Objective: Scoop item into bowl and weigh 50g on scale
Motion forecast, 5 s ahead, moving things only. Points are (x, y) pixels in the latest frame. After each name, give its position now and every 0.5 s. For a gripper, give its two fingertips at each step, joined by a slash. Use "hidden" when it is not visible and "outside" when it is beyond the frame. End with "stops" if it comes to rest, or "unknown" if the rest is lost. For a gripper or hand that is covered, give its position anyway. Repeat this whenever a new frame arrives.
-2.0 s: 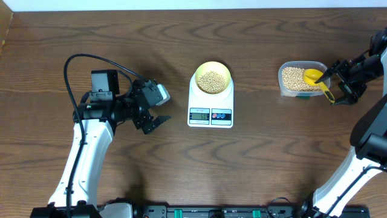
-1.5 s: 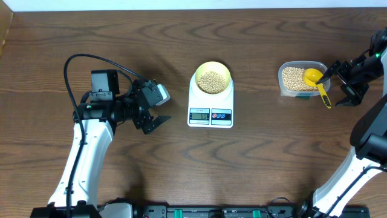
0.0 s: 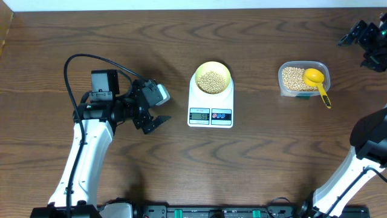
robot's right gripper: (341, 42)/(362, 62) (342, 39)/(365, 58) (347, 36)/(369, 55) (343, 33)/(366, 50) (352, 21)/(380, 36) (355, 18)/(383, 32) (351, 17)/(378, 31) (357, 12)/(386, 26) outside outside (343, 30)/(385, 34)

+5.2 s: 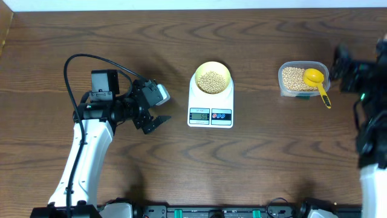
robot's right gripper: (336, 50)/(377, 53) (311, 97)/(351, 98) (304, 110)/(343, 111) (293, 119)/(330, 116) (284, 124)/(318, 118) stops

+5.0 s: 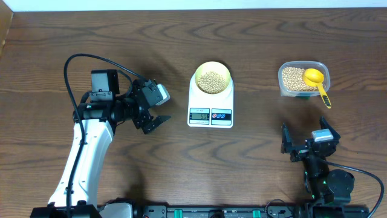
robot's left gripper: (156, 89)/(168, 116) (155, 84)/(168, 111) (126, 62)/(155, 80) (100, 80)/(137, 86) (98, 103)/(135, 105) (101, 117)/(136, 117) (105, 121)/(138, 120) stops

